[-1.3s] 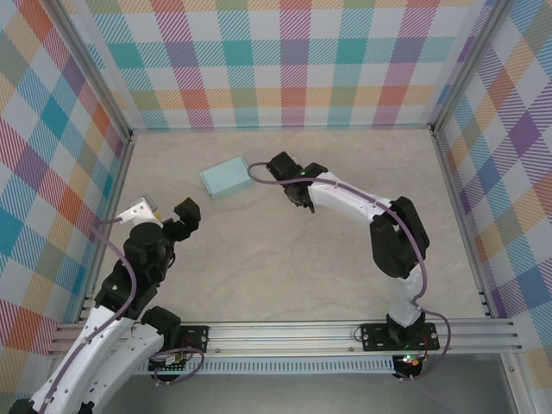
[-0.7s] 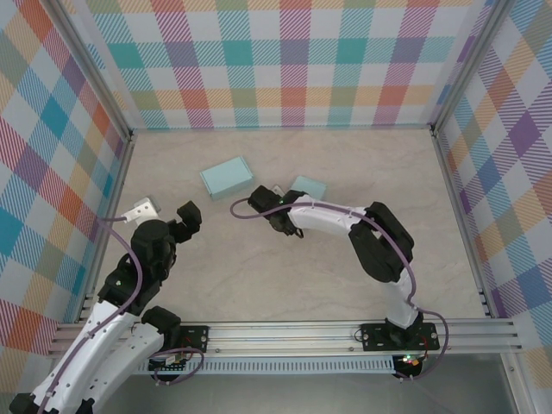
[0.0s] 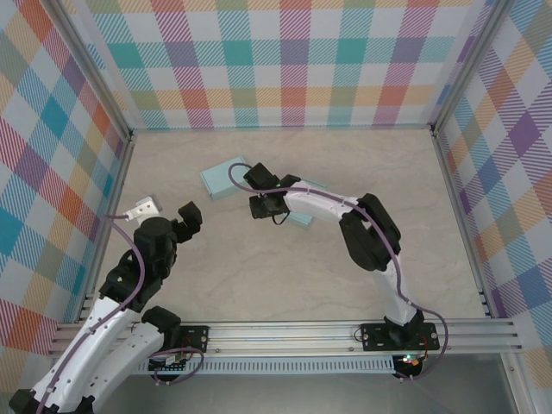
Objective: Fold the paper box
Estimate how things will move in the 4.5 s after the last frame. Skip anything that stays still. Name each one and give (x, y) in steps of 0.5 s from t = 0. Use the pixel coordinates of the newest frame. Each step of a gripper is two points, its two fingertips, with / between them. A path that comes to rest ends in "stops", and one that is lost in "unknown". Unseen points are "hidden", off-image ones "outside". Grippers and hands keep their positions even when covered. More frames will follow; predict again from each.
light blue paper box: (305, 203) (314, 203) (325, 197) (332, 192) stops
robot's left gripper: (158, 219)/(188, 205) (160, 220)/(191, 206) (162, 219)/(193, 205) (169, 219)/(202, 208) (161, 214)/(194, 206) (157, 217)/(189, 212) (172, 211)/(202, 211) (174, 207)/(203, 205) stops
robot's right gripper: (258, 210)/(268, 208) (269, 218)/(279, 217) (319, 225)/(330, 225) (339, 211)/(351, 213) (348, 207)/(371, 210) (376, 209)/(408, 215) (380, 208)/(411, 214) (370, 199)/(400, 202) (368, 198)/(397, 200) (367, 198)/(396, 200)

